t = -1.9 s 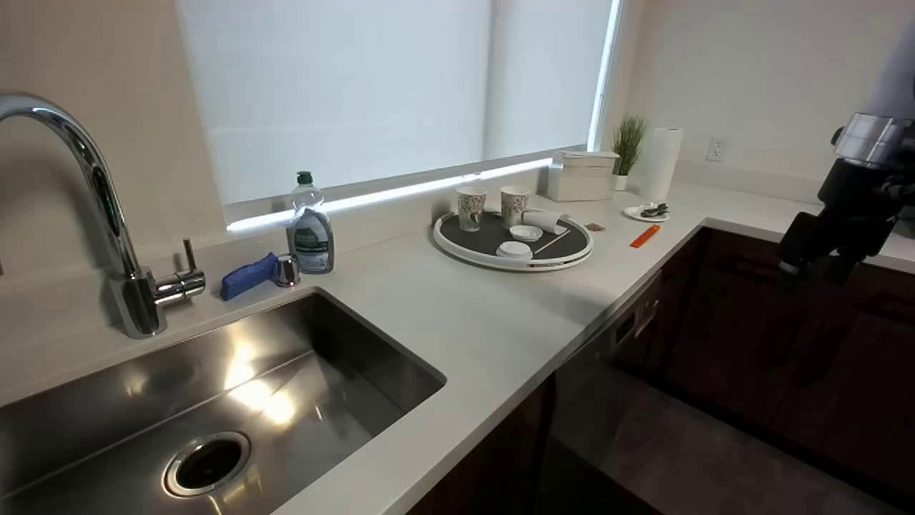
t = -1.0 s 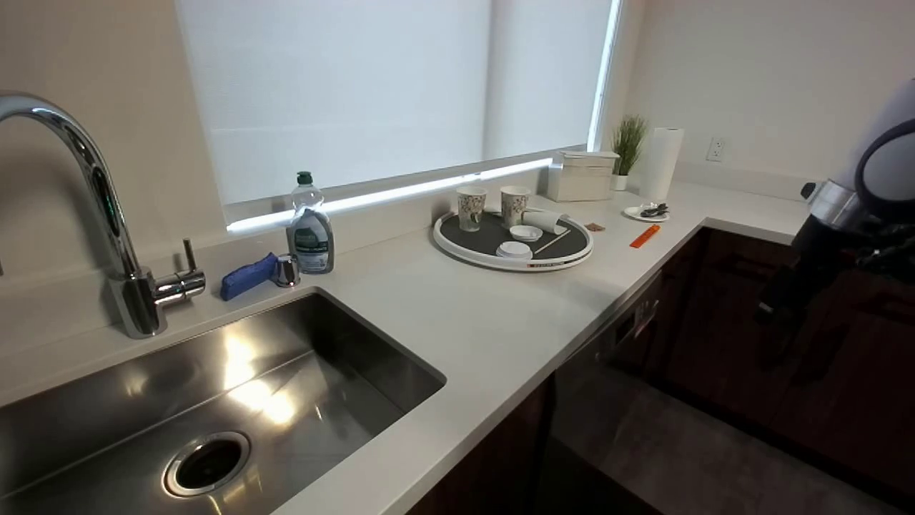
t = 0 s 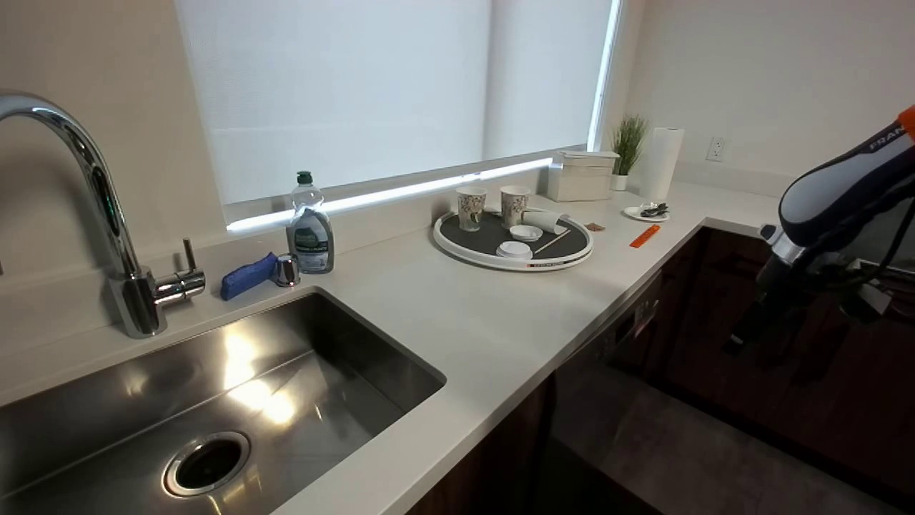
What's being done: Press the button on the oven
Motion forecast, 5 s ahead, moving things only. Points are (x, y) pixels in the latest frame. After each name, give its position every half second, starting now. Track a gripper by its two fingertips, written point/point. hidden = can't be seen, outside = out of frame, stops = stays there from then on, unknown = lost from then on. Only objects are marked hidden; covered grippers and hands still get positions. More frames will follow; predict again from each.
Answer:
gripper: (746, 338)/(729, 352) (723, 343)/(706, 359) (692, 342)/(676, 357) (665, 349)/(647, 363) (661, 352)/(644, 366) (644, 355)/(625, 366) (630, 353)/(622, 358) (621, 351)/(620, 351) (615, 351)/(615, 351) stops

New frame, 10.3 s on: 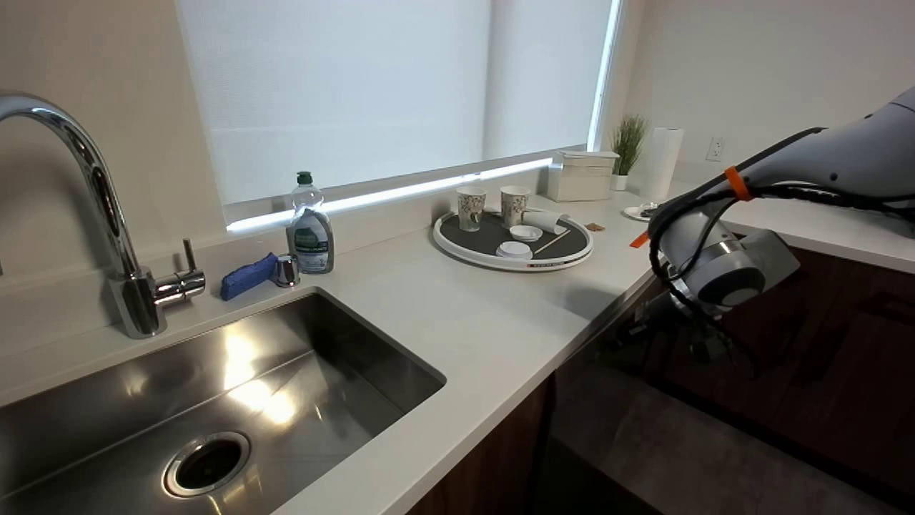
gripper: (611, 348)/(611, 348) (626, 366)/(626, 366) (643, 363)/(643, 363) (651, 344)/(651, 344) (642, 335)/(642, 335) (629, 339)/(629, 340) (624, 346)/(624, 346) (618, 343)/(618, 343) stops

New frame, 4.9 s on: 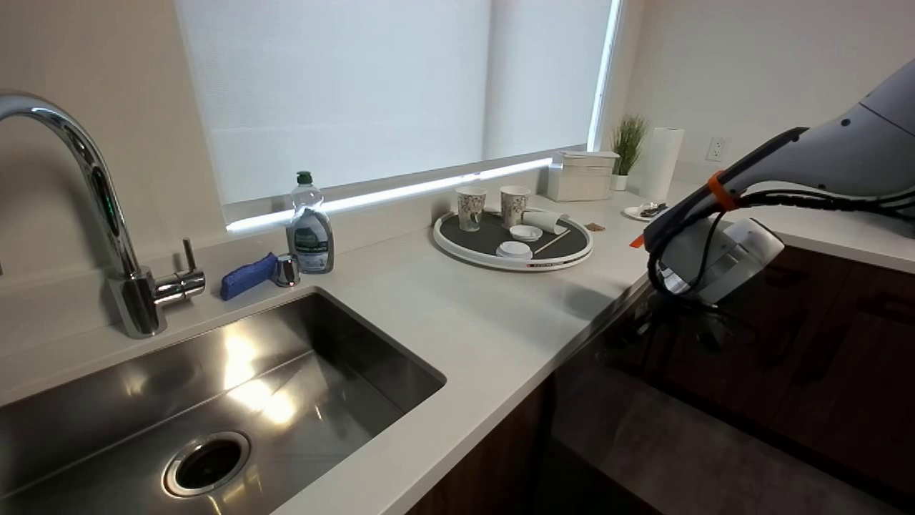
gripper: (617, 346)/(616, 346) (616, 347)/(616, 347) (616, 346)/(616, 346) (615, 346)/(615, 347) (615, 346)/(615, 346) (615, 346)/(615, 346) (615, 346)/(615, 346) (615, 346)/(615, 346) (616, 344)/(616, 344) (623, 339)/(622, 339) (637, 362)/(637, 362)

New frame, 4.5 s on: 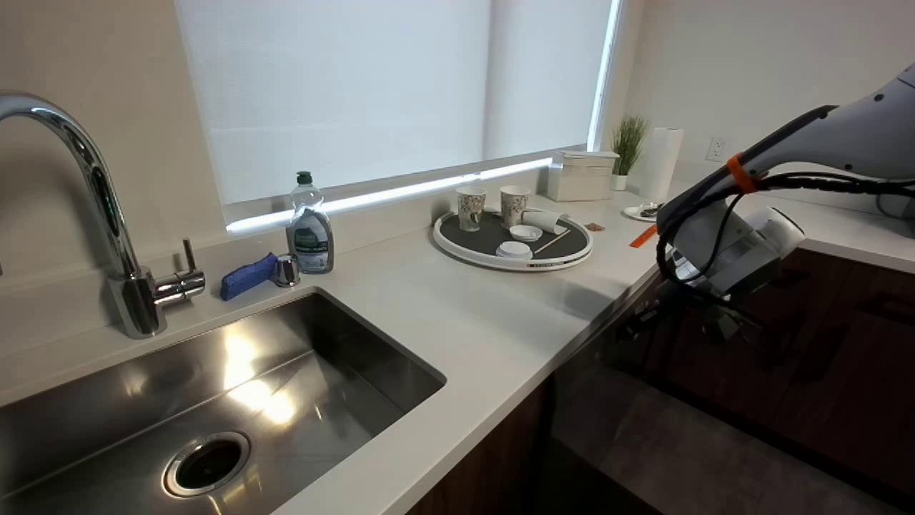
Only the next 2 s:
gripper: (622, 338)/(622, 338) (636, 361)/(636, 361) (651, 366)/(643, 369) (670, 363)/(648, 372) (689, 363)/(663, 374)

